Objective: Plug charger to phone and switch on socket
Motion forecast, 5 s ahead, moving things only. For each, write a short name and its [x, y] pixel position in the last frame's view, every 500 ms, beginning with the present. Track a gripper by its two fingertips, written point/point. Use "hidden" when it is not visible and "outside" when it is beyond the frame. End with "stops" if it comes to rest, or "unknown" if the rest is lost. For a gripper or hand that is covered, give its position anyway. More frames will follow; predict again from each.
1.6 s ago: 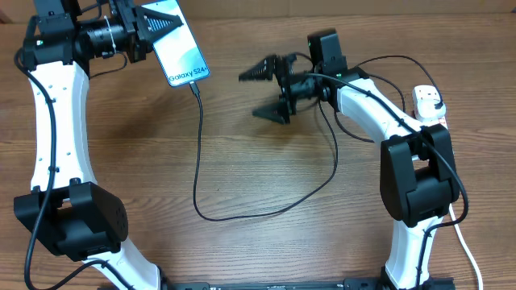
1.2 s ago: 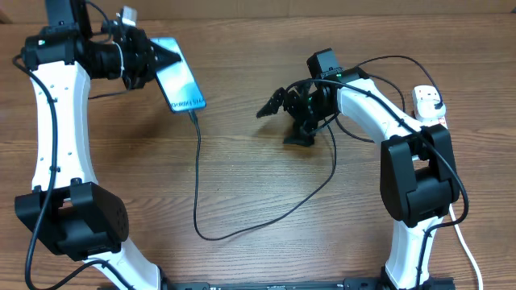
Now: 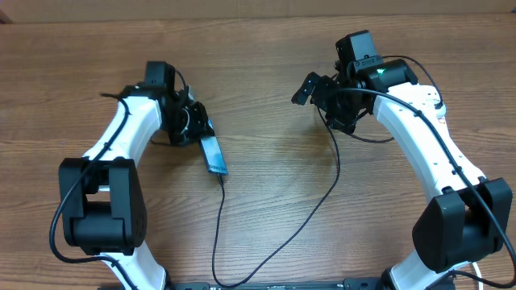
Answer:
Galaxy smartphone: [210, 147] [217, 153] [224, 159] [231, 164] [238, 167] [246, 170] [248, 171] [252, 174] stops
robot's left gripper: [213, 135]/[213, 135] [226, 145]/[227, 145] [227, 150]/[229, 149] [230, 152]/[232, 151] [241, 154]/[243, 154] [247, 156]/[248, 156] [251, 157]/[251, 157] [256, 161]/[257, 161] [255, 161]/[257, 160] stops

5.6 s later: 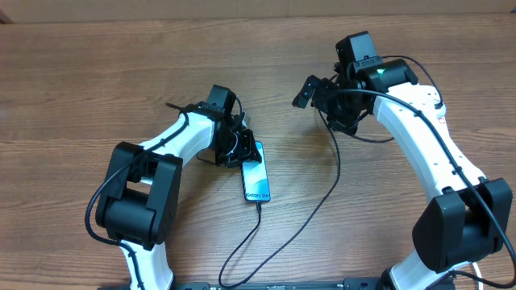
Galaxy smartphone: [255, 172] [257, 171] [257, 171] [257, 171] [260, 169] [263, 168] [265, 167] stops
robot's left gripper: [251, 163]/[260, 160] [251, 164]/[261, 161] [251, 164]/[262, 160] [251, 164]/[263, 160] [250, 164]/[265, 159] [250, 164]/[266, 159] [242, 166]/[272, 156] [207, 162]/[244, 157] [179, 143]/[223, 139] [173, 144]/[219, 140] [174, 144]/[219, 140]

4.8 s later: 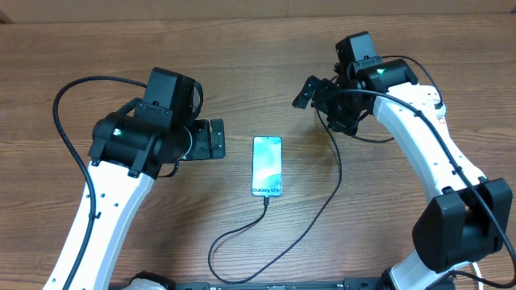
robot's right gripper: [297, 105]/[330, 124] [297, 105]/[330, 124] [297, 105]/[330, 124] [293, 103]/[324, 123] [282, 90]/[310, 111] [353, 57]/[383, 86] [446, 62]/[479, 94] [445, 84]/[478, 112] [427, 94]/[458, 118] [425, 94]/[455, 117] [428, 92]/[460, 115]

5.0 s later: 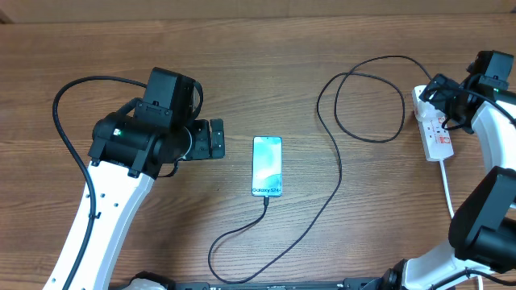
robot's right gripper: [428, 92]/[460, 115] [420, 96]/[451, 117] [420, 101]/[447, 124] [430, 98]/[452, 119] [427, 95]/[451, 114] [424, 99]/[446, 117] [423, 99]/[445, 117] [418, 98]/[441, 116] stops

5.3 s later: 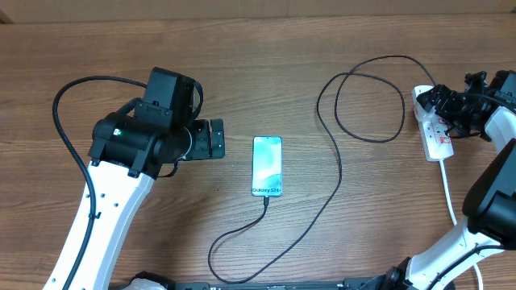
robot's right gripper: [420, 98]/[445, 116] [420, 101]/[445, 119] [420, 102]/[445, 120] [418, 102]/[444, 120] [418, 102]/[443, 120] [414, 100]/[438, 117] [414, 100]/[438, 118] [410, 101]/[432, 123] [421, 103]/[446, 128] [441, 101]/[470, 130] [456, 111]/[490, 144]

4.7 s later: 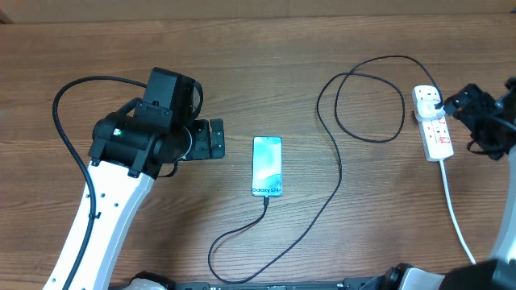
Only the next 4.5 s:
robot's left gripper: [173, 144]/[219, 140] [173, 144]/[219, 140] [173, 144]/[219, 140] [173, 144]/[219, 140] [173, 144]/[219, 140] [178, 158]/[220, 154] [185, 160]/[224, 160] [193, 152]/[231, 164] [186, 159]/[224, 173] [160, 171]/[199, 174]
robot's right gripper: [450, 104]/[481, 135] [456, 114]/[490, 147] stops

